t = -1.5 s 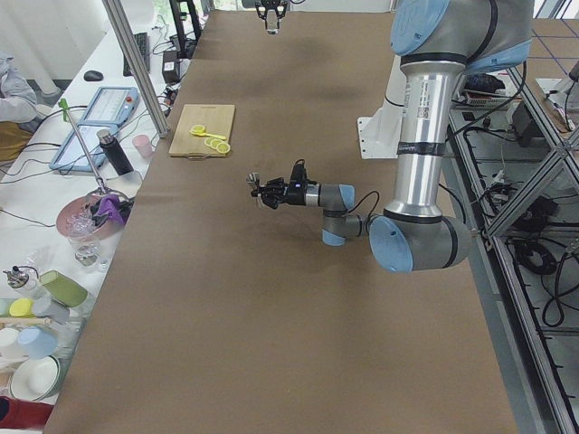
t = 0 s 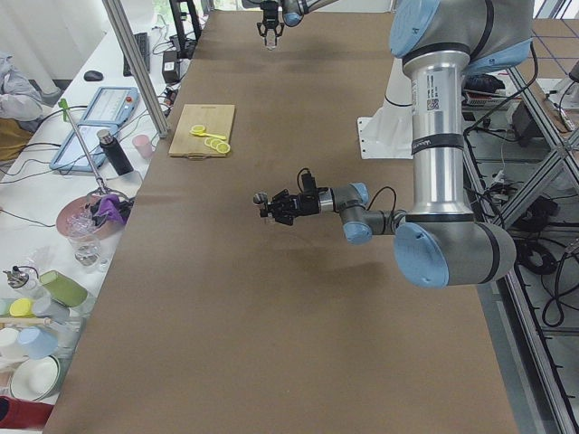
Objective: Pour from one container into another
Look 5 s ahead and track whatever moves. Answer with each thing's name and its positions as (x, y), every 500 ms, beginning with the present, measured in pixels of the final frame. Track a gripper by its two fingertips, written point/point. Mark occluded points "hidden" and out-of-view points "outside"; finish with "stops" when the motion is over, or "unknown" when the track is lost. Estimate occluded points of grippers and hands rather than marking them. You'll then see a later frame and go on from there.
steel jigger: (263, 209) (267, 213) (271, 216) (275, 221) (280, 227) (280, 230) stops
small clear glass: (271, 41) (268, 45) (265, 49) (265, 54) (267, 57) (269, 59) (271, 61) stops
robot's left gripper: (260, 215)/(260, 210) (265, 218)/(264, 213) (267, 222)/(266, 217) (269, 226)/(268, 221) (275, 232)/(275, 227) (276, 234)/(275, 229) (276, 236)/(276, 230) (279, 237)/(278, 223) (283, 232)/(282, 212) (283, 229)/(285, 210) (288, 228)/(290, 208)
robot's right gripper: (277, 48)/(268, 48) (278, 53)/(270, 52) (272, 57)/(263, 56) (269, 60)/(260, 59) (272, 64)/(264, 63) (274, 65)/(266, 64) (277, 66)/(269, 66) (278, 67)/(270, 66) (279, 67)/(270, 66) (283, 65)/(268, 64) (280, 64)/(264, 63)

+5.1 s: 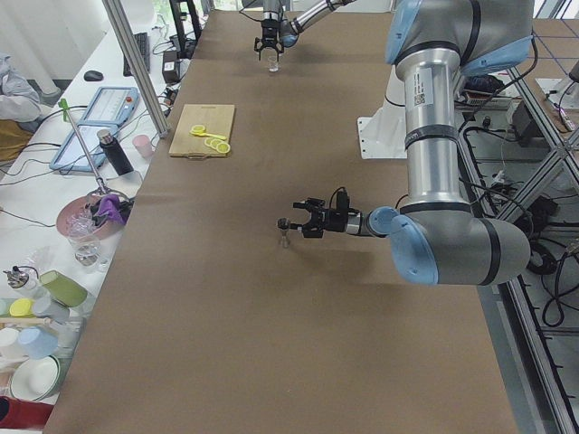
robot's left gripper: (290, 225)/(293, 205) (301, 199)/(306, 180) (310, 167)/(314, 150) (310, 144)/(312, 131) (305, 133)/(309, 118) (276, 136)/(283, 118) (250, 180)/(252, 158) (259, 237)/(249, 213) (280, 291)/(275, 260) (303, 329)/(303, 294) (301, 336)/(300, 300)
robot's right gripper: (278, 64)/(262, 63) (262, 60)/(245, 57) (238, 48)/(225, 42) (221, 34)/(214, 25) (229, 28)/(227, 20) (247, 21)/(249, 13) (267, 10)/(271, 3) (278, 6)/outside (282, 7)/outside stops

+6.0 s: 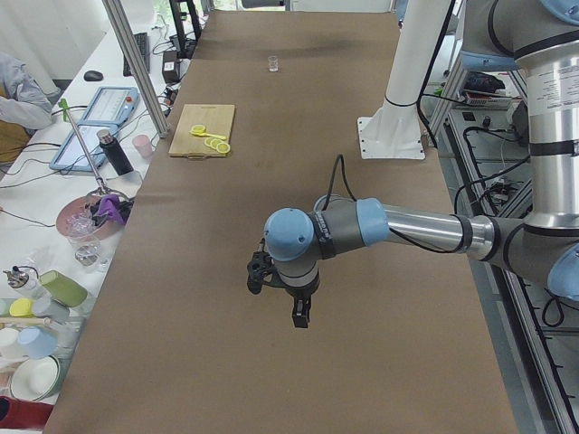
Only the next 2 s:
robot's left gripper: (305, 319)/(309, 284) (299, 320)/(302, 283) (281, 336)/(284, 300) (273, 345)/(278, 308) (273, 345)/(278, 308)

